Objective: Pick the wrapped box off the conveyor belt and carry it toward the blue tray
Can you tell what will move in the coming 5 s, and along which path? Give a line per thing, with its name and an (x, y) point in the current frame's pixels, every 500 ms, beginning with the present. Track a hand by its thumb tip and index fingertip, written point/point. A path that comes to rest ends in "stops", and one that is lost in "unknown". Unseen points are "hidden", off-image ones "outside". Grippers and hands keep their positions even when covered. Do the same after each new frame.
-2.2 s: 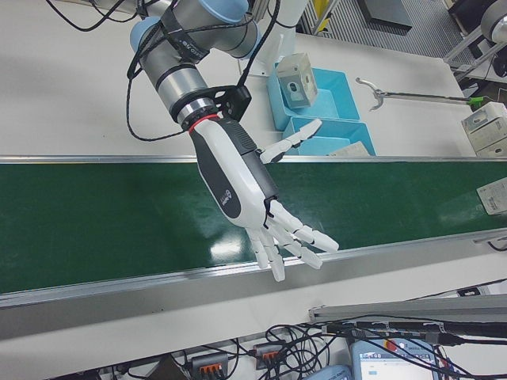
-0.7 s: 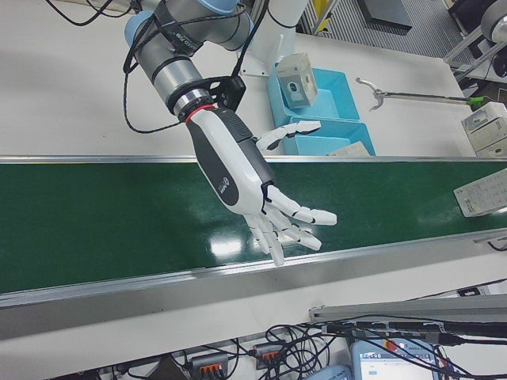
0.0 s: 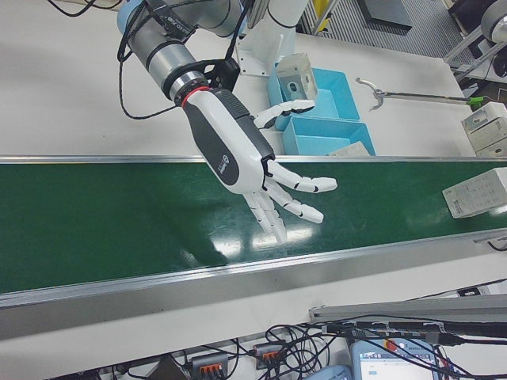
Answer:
plastic-wrapped white box: (486, 192) (478, 193) (470, 193) (461, 194) (451, 194) (441, 195) (431, 196) (422, 196) (412, 197) (401, 197) (389, 198)
white five-fingered robot hand: (313, 104)/(336, 184) (286, 107)/(300, 198) (269, 108)/(276, 206) (267, 108)/(274, 206) (285, 112)/(297, 196) (308, 118)/(328, 182) (328, 124)/(355, 173) (318, 132)/(345, 202) (311, 136)/(338, 222) (317, 131)/(338, 219) (319, 138)/(338, 222)

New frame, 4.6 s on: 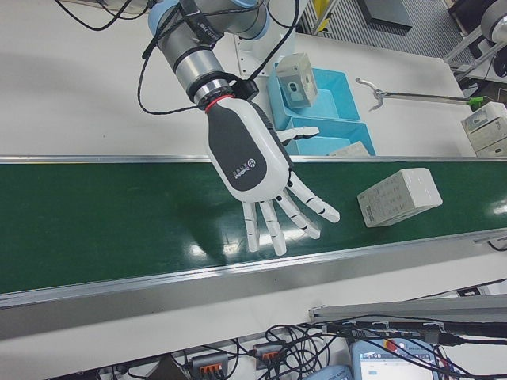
plastic-wrapped white box: (399, 197) (387, 198) (375, 198) (362, 199) (350, 200) (338, 200) (326, 200) (315, 200) (311, 190) (334, 159) (358, 116)
white five-fingered robot hand: (318, 131)/(338, 218) (319, 140)/(338, 223) (320, 149)/(338, 227) (320, 155)/(336, 230) (318, 158)/(332, 230) (318, 160)/(330, 229) (318, 160)/(330, 227) (317, 161)/(328, 224) (302, 158)/(323, 210) (334, 130)/(343, 187) (359, 89)/(366, 145)

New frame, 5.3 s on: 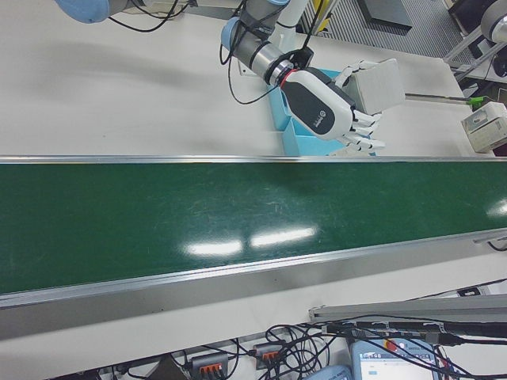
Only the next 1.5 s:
plastic-wrapped white box: (372, 88) (368, 88) (363, 88) (359, 89)
white five-fingered robot hand: (370, 63)/(380, 116) (363, 65)/(379, 111) (357, 67)/(377, 106) (351, 68)/(376, 101)

